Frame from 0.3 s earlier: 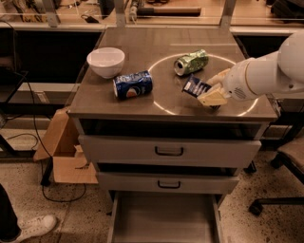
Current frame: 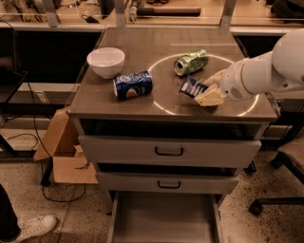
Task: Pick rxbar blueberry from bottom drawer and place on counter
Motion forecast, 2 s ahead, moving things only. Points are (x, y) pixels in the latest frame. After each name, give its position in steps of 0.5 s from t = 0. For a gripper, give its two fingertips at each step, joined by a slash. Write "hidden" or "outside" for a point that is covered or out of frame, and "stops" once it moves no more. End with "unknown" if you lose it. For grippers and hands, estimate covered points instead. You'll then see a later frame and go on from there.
dark blue rxbar snack bar: (200, 93) (195, 97) stops
robot gripper with yellow fingers: (195, 99)/(203, 84) (191, 102)/(199, 88) (189, 103)/(200, 86) (189, 104)/(203, 82) (188, 104)/(206, 78)

